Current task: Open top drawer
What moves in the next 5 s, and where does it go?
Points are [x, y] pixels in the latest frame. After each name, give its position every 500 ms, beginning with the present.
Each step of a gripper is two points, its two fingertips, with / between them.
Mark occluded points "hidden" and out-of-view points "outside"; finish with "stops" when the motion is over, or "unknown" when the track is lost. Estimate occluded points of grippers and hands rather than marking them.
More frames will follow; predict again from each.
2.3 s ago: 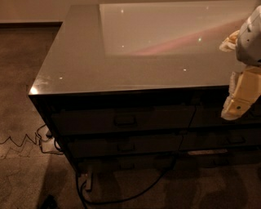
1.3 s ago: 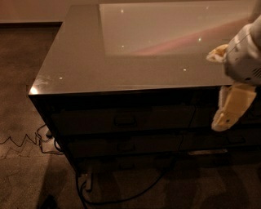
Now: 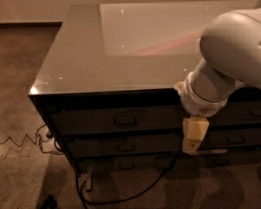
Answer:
robot gripper: [175, 87]/[186, 152] [169, 93]/[179, 156] [162, 100]/[173, 159] [159, 102]/[168, 158] [157, 102]/[166, 156] [155, 103]/[165, 156] [154, 110]/[165, 158] [153, 112]/[166, 156] [153, 104]/[165, 150] [152, 99]/[163, 147] [153, 102]/[163, 150]

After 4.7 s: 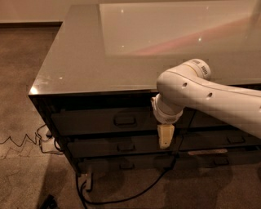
grey drawer with metal handle: [123, 120] [123, 120] [123, 120] [123, 120] [123, 120] [123, 120] [123, 120] [123, 120] [124, 123] [124, 125] [124, 126]
robot gripper: [152, 99]/[163, 147] [154, 103]/[164, 151] [155, 107]/[166, 151] [155, 106]/[164, 151] [155, 105]/[163, 150] [152, 105]/[160, 150] [148, 105]/[157, 149] [147, 105]/[155, 147] [148, 108]/[152, 141] [148, 110]/[151, 131] [148, 113]/[151, 128]

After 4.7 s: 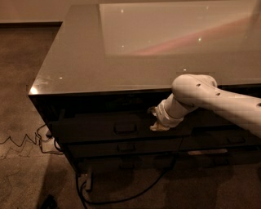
grey drawer with metal handle: [124, 125] [124, 127] [124, 130] [124, 133] [124, 135] [124, 135] [125, 138] [125, 141] stops
green chip bag: [124, 100] [125, 102] [125, 107] [125, 111] [125, 113] [125, 114] [126, 117] [126, 120] stops
robot gripper: [148, 111]/[151, 129] [149, 114]/[151, 128] [149, 115]/[154, 139] [148, 113]/[158, 155] [151, 119]/[162, 167] [154, 127]/[165, 176] [157, 137]/[164, 171] [159, 143]/[162, 164] [159, 143]/[162, 164] [159, 144]/[162, 164] [159, 138]/[165, 173]

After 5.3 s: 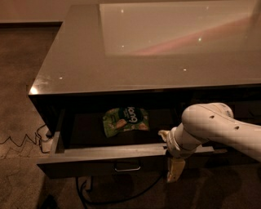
grey drawer with metal handle: [125, 142] [125, 142] [125, 142] [126, 145] [126, 150] [126, 153] stops
green chip bag: [126, 121] [126, 121] [126, 121] [127, 125] [127, 131] [128, 135] stops
robot gripper: [159, 133]/[169, 181] [163, 133]/[173, 186] [176, 138]/[181, 195] [179, 147]/[179, 189] [181, 157]/[180, 187] [181, 164]/[182, 187] [179, 163]/[181, 187] [188, 152]/[186, 206] [190, 148]/[189, 207] [185, 129]/[187, 193] [182, 121]/[185, 186]

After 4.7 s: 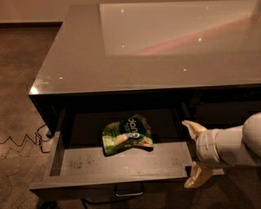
grey drawer with metal handle: [126, 153] [126, 153] [126, 153] [126, 153] [126, 153] [126, 153] [127, 155] [127, 156] [127, 157] [127, 160] [128, 163]
green chip bag: [128, 135] [128, 135] [128, 135] [128, 135] [128, 135] [128, 135] [128, 136] [128, 138] [128, 139] [128, 142] [129, 147]
robot gripper: [182, 122]/[185, 187] [183, 121]/[185, 185] [183, 122]/[186, 178] [180, 128]/[182, 165] [172, 140]/[173, 149] [172, 145]/[173, 151] [171, 152]/[172, 158] [171, 158]/[172, 165] [170, 161]/[171, 167] [170, 165]/[171, 170] [171, 169]/[172, 174]

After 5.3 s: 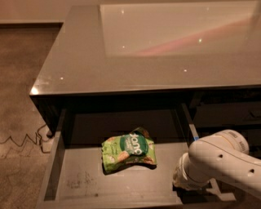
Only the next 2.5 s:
grey drawer with metal handle: [128, 166] [129, 170] [129, 173] [129, 176] [129, 180] [130, 183]
green chip bag: [129, 151] [129, 156] [129, 160] [129, 163] [130, 168] [130, 172]
robot gripper: [174, 178]/[175, 184] [176, 187]/[177, 193] [177, 190]/[178, 195] [178, 185]/[179, 197] [179, 171]/[182, 204] [180, 162]/[184, 207]

